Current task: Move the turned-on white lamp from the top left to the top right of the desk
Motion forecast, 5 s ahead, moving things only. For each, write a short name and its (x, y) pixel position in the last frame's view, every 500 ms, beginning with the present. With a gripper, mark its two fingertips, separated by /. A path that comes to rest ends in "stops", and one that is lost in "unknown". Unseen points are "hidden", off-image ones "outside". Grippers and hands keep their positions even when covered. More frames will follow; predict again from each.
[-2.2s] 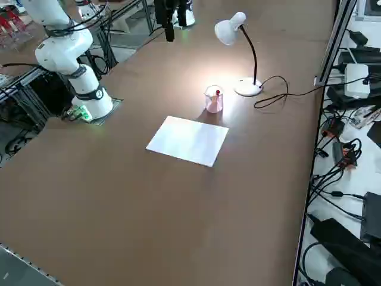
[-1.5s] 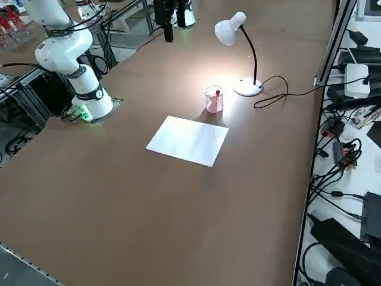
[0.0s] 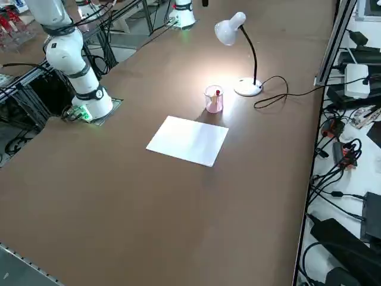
white gooseneck desk lamp: (240, 54) (240, 54) (240, 54) (240, 54) (240, 54) (240, 54) (240, 54) (241, 53) (244, 55) (256, 66) (258, 82)
gripper: (206, 7)/outside (217, 7)/outside (227, 16)/(239, 8) (231, 16)/(243, 9) (233, 22)/(244, 15) (235, 24)/(245, 17) (237, 26)/(246, 20) (238, 26)/(246, 20) (245, 22)/(255, 15) (261, 22)/(277, 12) (257, 45)/(278, 35)

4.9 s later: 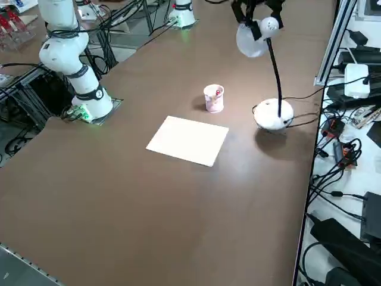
white gooseneck desk lamp: (266, 74) (237, 105) (221, 126) (219, 137) (217, 148) stops
gripper: (260, 38)/(280, 28) (238, 65)/(260, 60) (226, 99)/(247, 95) (221, 112)/(242, 107) (216, 117)/(239, 112) (212, 113)/(235, 107) (212, 118)/(235, 109) (212, 119)/(234, 110) (213, 120)/(234, 111) (211, 119)/(232, 111) (207, 117)/(234, 105)

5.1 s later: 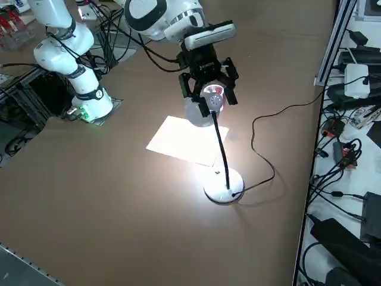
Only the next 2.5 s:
gripper: (207, 117)/(234, 105) (209, 113)/(237, 101) (210, 99)/(241, 86) (193, 90)/(221, 81) (179, 75)/(201, 64) (176, 63)/(193, 48)

